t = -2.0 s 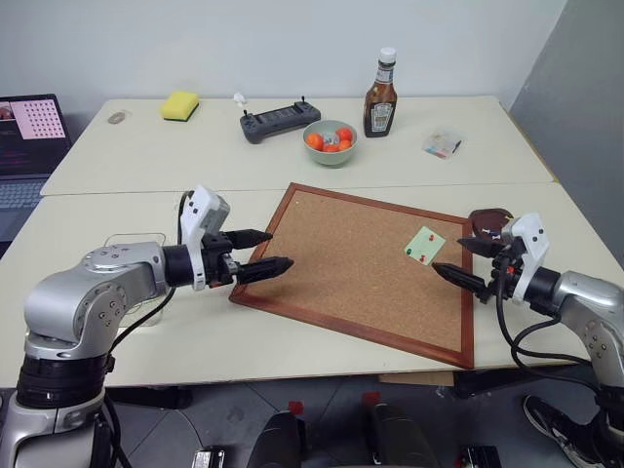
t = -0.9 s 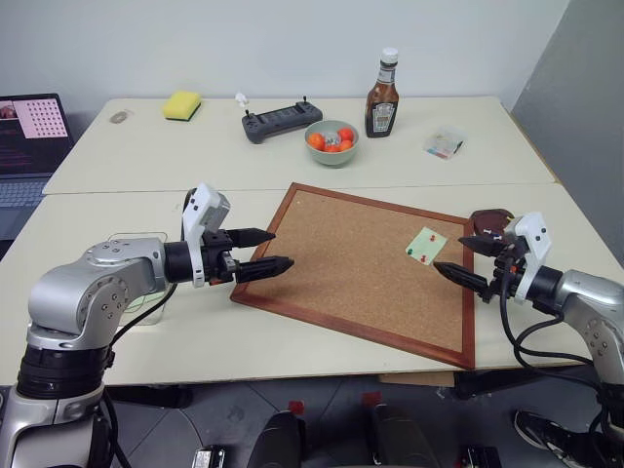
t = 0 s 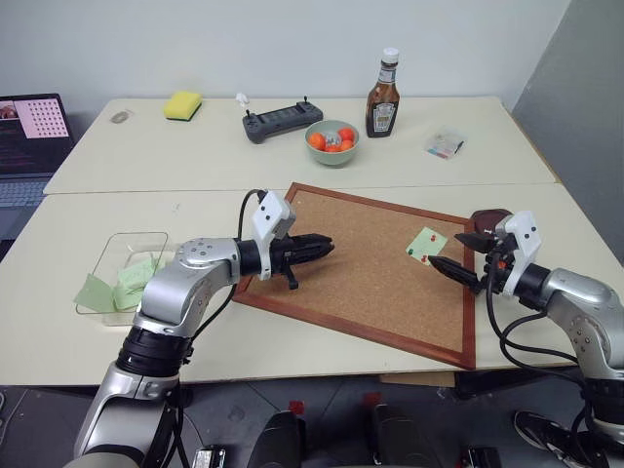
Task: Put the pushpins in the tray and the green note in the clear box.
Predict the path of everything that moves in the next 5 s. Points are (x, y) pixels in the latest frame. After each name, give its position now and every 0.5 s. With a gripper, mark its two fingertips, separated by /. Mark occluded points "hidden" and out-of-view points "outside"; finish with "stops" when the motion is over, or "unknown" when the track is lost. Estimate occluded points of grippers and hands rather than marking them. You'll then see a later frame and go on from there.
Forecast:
left gripper: (332, 239)/(334, 247) (347, 247)/(347, 250) (353, 266)/(353, 269) stops
right gripper: (453, 235)/(427, 257) (445, 231)/(419, 250) (439, 229)/(415, 243) (430, 231)/(419, 238) (428, 233)/(427, 236) (430, 225)/(429, 228) (429, 225)/(428, 227) (424, 226)/(423, 229) (429, 225)/(422, 232) (431, 226)/(423, 233) (433, 231)/(426, 239)

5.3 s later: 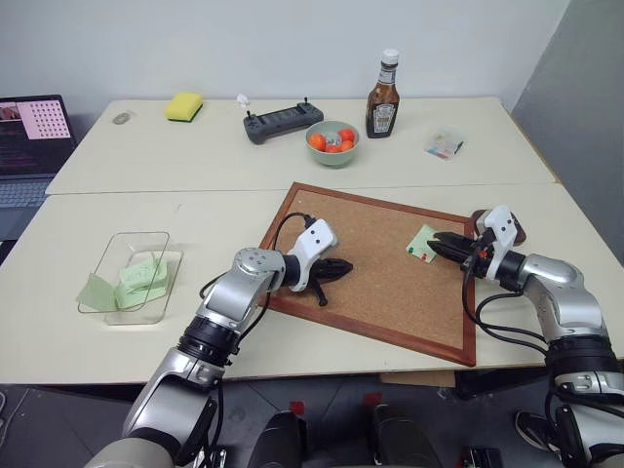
red pushpin: (434, 236) (435, 235) (436, 234) (434, 235) (432, 235) (432, 235) (442, 224) hidden hidden hidden hidden
right gripper: (434, 234)/(427, 243) (437, 234)/(430, 243) (441, 233)/(434, 241) (437, 232)/(431, 239) (431, 231)/(428, 236) (430, 231)/(429, 234) (439, 220)/(438, 223) (499, 197)/(497, 200) (495, 220)/(493, 223) (487, 212)/(480, 219) (490, 207)/(458, 218)

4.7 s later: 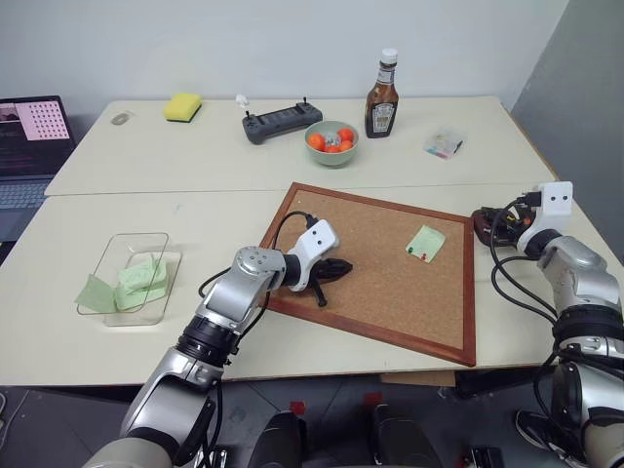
red pushpin: (423, 258) (423, 258) (423, 258) (423, 256) (427, 248) (459, 210) hidden hidden hidden (489, 229) (489, 229)
right gripper: (484, 208)/(474, 216) (467, 219)/(441, 232) (421, 242)/(407, 259) (421, 246)/(414, 255) (424, 242)/(423, 245) (457, 206)/(456, 209) (486, 220)/(484, 223) (496, 214)/(475, 219) (453, 229)/(428, 246) (416, 235)/(394, 257) (412, 242)/(402, 253)

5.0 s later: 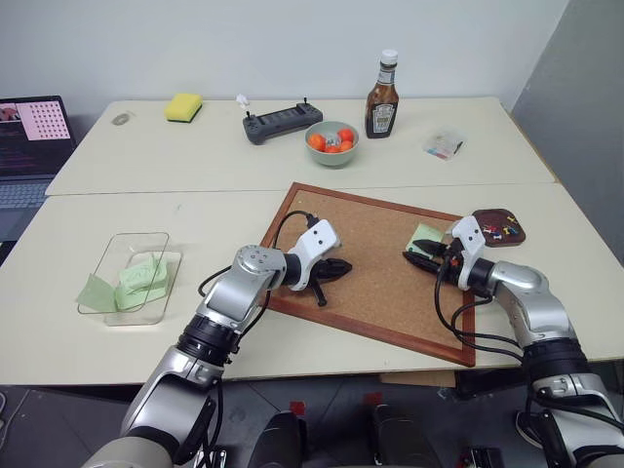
green pushpin: (409, 251) (409, 251) hidden (408, 249) (408, 249) (412, 228) (402, 245) (388, 266) (376, 269) (364, 272) (363, 266)
green paper note: (425, 242) (425, 242) (425, 242) (425, 242) (425, 241) (430, 228) (418, 234) (400, 245) (388, 245) (375, 246) (372, 252)
left gripper: (352, 265)/(352, 268) (352, 265)/(352, 268) (352, 265)/(352, 268) (352, 265)/(352, 268) (352, 265)/(352, 268) (352, 265)/(352, 268) (357, 250)/(357, 253) (362, 231)/(360, 235) (371, 241)/(368, 245) (380, 252)/(376, 255) (375, 256)/(372, 260)
right gripper: (412, 242)/(402, 254) (405, 240)/(404, 244) (407, 237)/(401, 245) (406, 242)/(401, 250) (404, 245)/(403, 248) (409, 224)/(409, 227) (399, 242)/(398, 246) (384, 265)/(384, 270) (372, 268)/(372, 273) (360, 270)/(361, 276) (359, 264)/(361, 269)

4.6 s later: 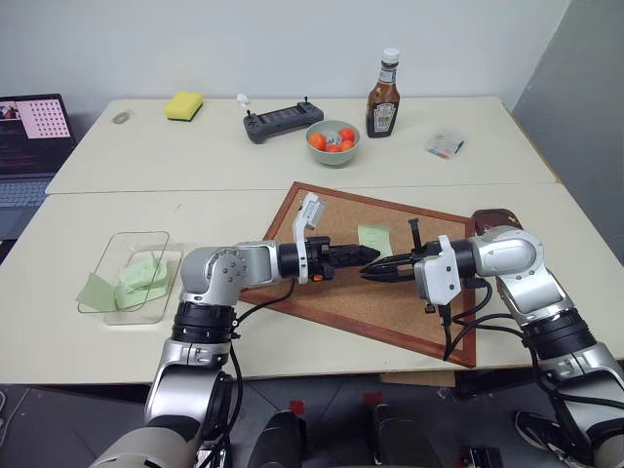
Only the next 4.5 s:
green pushpin: (364, 272) (363, 264) (383, 247) (485, 190) hidden hidden hidden hidden hidden (495, 232)
green paper note: (375, 246) (372, 253) (374, 254) (404, 230) (412, 235) (412, 239) (361, 220) (244, 192) (142, 237) (140, 272)
left gripper: (380, 253)/(376, 256) (373, 257)/(370, 261) (373, 256)/(371, 259) (399, 230)/(399, 234) (407, 233)/(407, 236) (407, 238)/(407, 241) (358, 219)/(359, 222) (243, 192)/(246, 194) (131, 230)/(136, 231) (124, 244)/(165, 243)
right gripper: (360, 270)/(361, 276) (359, 262)/(361, 268) (380, 245)/(381, 249) (484, 186)/(483, 189) (497, 203)/(491, 208) (493, 214)/(482, 222) (462, 199)/(437, 216) (395, 185)/(373, 223) (348, 199)/(333, 243) (358, 199)/(340, 237)

